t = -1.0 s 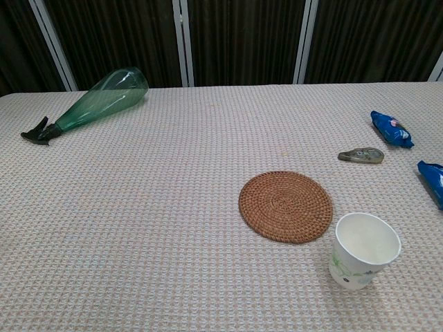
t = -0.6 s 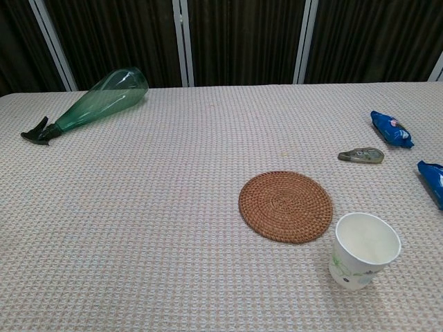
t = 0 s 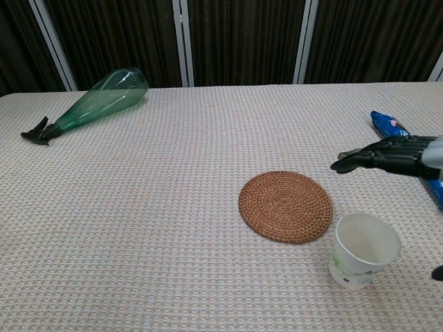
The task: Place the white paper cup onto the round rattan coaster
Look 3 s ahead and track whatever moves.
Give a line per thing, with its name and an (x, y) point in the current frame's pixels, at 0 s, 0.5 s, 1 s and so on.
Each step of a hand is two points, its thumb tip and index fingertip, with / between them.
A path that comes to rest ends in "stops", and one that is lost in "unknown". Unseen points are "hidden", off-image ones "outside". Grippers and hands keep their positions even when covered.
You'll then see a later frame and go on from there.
white paper cup: (363, 250) (363, 250) (370, 250) (331, 188) (304, 185) (297, 182) (297, 182)
five-fingered robot hand: (433, 275)/(332, 167) (393, 288)/(300, 203) (374, 273)/(314, 220) (330, 205)/(284, 160) (306, 200)/(264, 157) (312, 197)/(253, 124) (421, 131)/(373, 62)

